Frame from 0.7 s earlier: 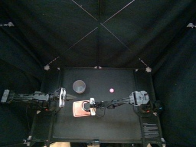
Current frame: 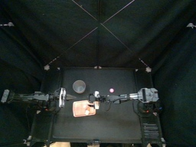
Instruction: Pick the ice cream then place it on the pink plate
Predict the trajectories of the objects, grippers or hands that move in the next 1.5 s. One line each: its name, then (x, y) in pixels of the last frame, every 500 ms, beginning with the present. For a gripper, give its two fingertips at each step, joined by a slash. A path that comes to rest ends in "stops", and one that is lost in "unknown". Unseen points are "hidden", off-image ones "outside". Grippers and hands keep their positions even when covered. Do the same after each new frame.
toy ice cream cone: (87, 110) (91, 110) stops
right gripper: (87, 97)/(87, 105) (101, 93)/(102, 102) (113, 95)/(114, 104) (117, 95)/(118, 104)

